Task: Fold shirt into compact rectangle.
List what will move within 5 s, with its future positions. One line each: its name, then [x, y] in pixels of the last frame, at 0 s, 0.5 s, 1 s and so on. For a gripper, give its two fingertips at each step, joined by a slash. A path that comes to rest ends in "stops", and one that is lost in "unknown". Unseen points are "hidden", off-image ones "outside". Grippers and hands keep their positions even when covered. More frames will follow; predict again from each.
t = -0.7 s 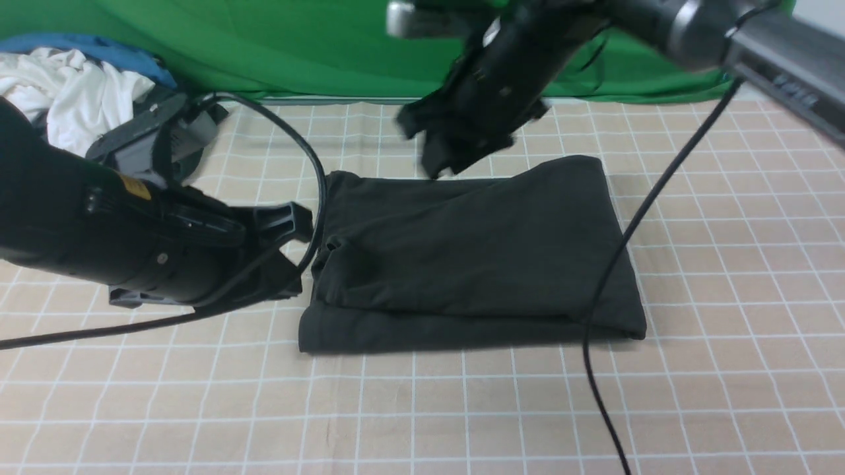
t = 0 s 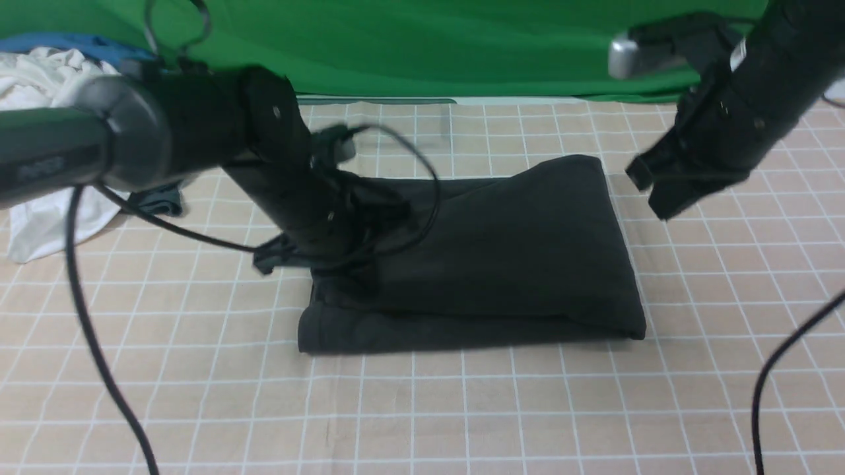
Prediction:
robot's left gripper: [375, 280]/[377, 279] [311, 251]/[313, 251] [111, 150]/[113, 150] [76, 311]/[77, 311] [79, 314]/[80, 314] [64, 348]/[66, 348] [45, 409]/[47, 409] stops
robot's right gripper: [683, 204]/[686, 204] [759, 159]/[762, 158] outside outside outside outside outside outside outside outside outside

